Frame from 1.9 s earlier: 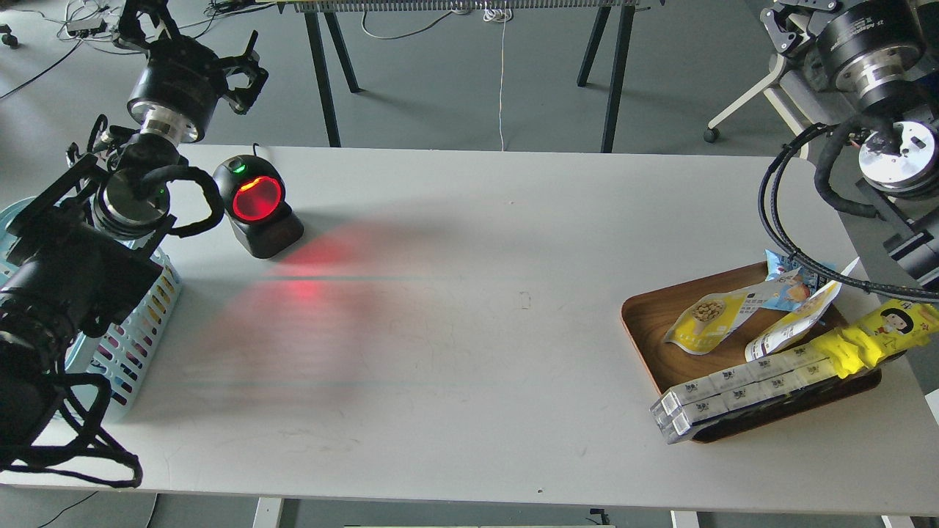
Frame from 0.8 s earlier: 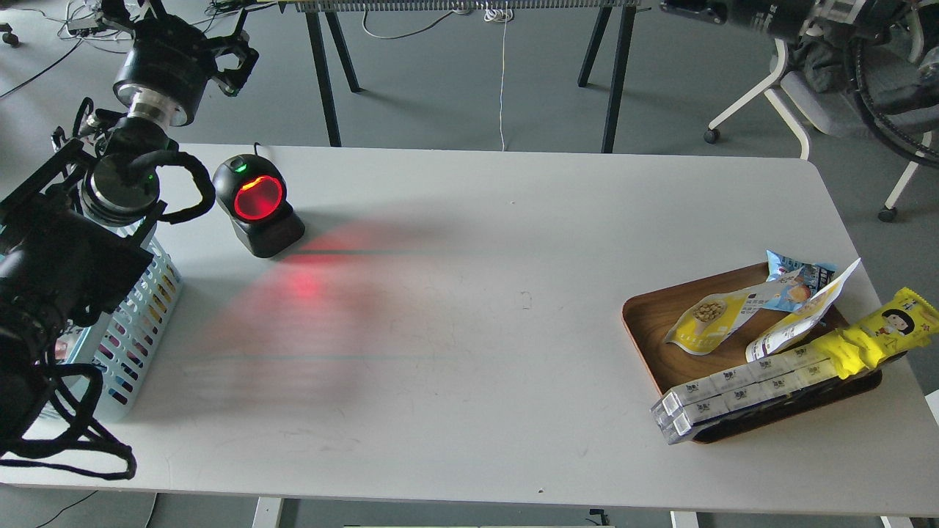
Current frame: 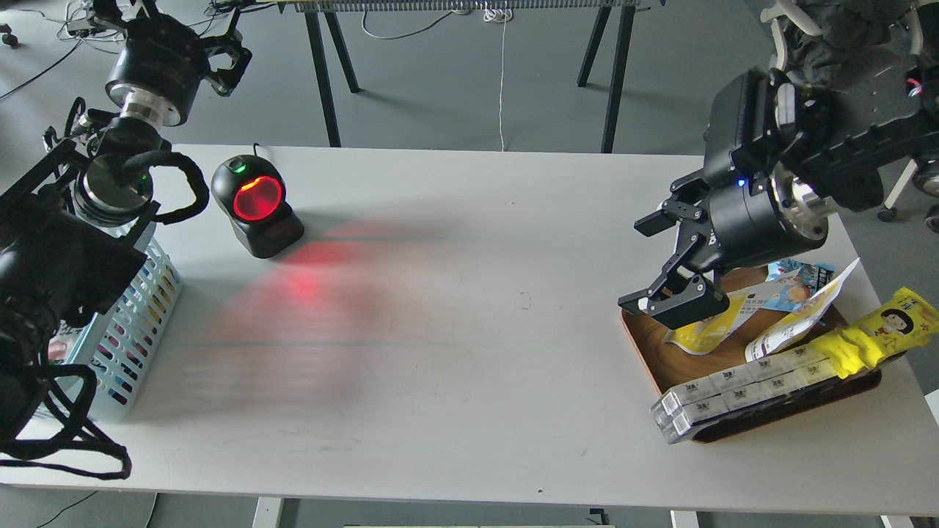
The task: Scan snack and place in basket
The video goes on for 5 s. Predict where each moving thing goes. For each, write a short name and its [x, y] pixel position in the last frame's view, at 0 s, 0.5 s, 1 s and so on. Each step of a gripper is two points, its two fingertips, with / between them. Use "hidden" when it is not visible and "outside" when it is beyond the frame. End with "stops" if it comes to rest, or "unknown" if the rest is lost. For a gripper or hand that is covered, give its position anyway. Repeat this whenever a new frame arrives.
yellow and white snack pouch: [720, 315] [720, 315] [720, 315] [713, 305] [670, 278] [618, 248] [563, 222] [466, 260] [447, 259] [461, 270] [470, 274]
robot's left gripper: outside/[247, 27] outside/[245, 29] outside/[245, 30] outside/[232, 28] outside/[231, 29] outside/[221, 25] stops
robot's right gripper: [626, 306]/[641, 236] [716, 306]/[716, 242] [739, 307]/[740, 271] [731, 282]/[731, 282] [727, 275]/[727, 275] [684, 212]/[684, 212] [585, 202]/[585, 202] [483, 237]/[483, 237] [468, 231]/[468, 231] [470, 242]/[471, 239] [470, 259]/[473, 227]

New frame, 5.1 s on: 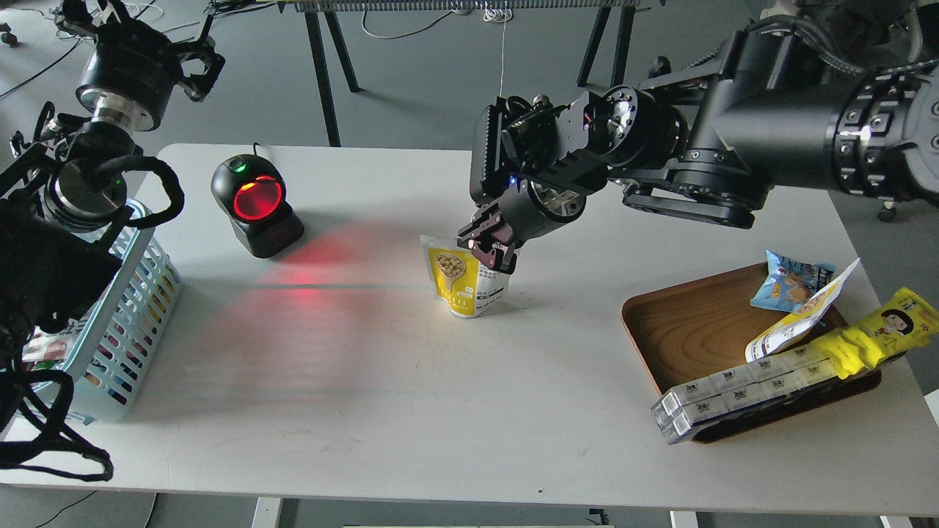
robot's left gripper: outside/[219, 32] outside/[196, 24] outside/[205, 5] outside/[239, 4] outside/[273, 9] [387, 46]/[342, 54] [445, 185]/[401, 139] [503, 276]/[476, 213] [502, 262]/[478, 219] [482, 261]/[472, 243] [474, 244]/[474, 244]
robot's right gripper: [464, 261]/[469, 216] [444, 198]/[469, 138] outside/[625, 1] outside outside outside outside outside/[787, 41] [874, 21]/[790, 56] [879, 12]/[793, 47] [889, 7]/[801, 42]

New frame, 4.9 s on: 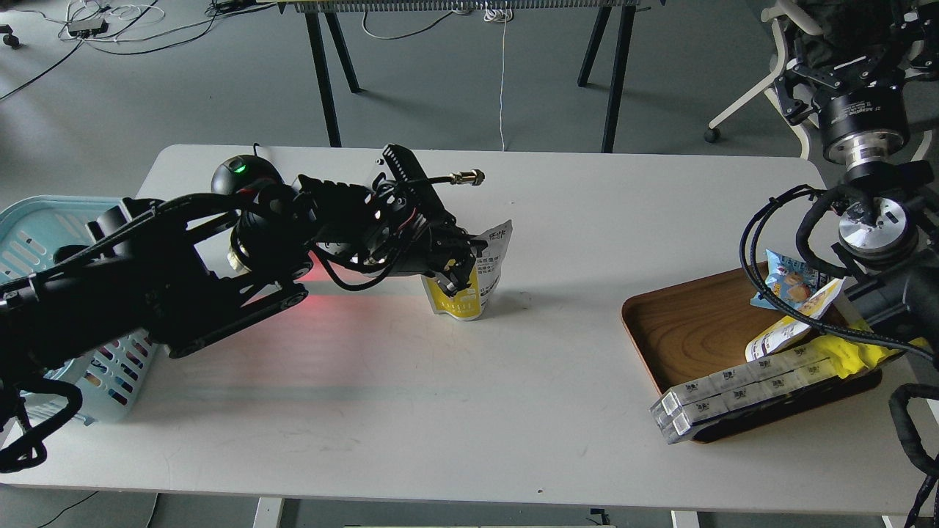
yellow and white snack pouch: [467, 273] [458, 257] [385, 239] [312, 231] [291, 235] [212, 256] [114, 281] [22, 306] [25, 337] stops
robot's left gripper: [475, 245]/[475, 245] [467, 228]/[467, 228] [392, 210]/[392, 210] [298, 200]/[298, 200] [291, 201]/[291, 201] [195, 185]/[195, 185] outside outside outside outside outside
robot's right gripper: [887, 8]/[800, 43] [896, 5]/[807, 39] [904, 2]/[813, 35] [903, 1]/[812, 34] outside/[814, 33] [905, 2]/[814, 35] [904, 0]/[813, 33] outside/[816, 27] outside/[821, 26] outside outside

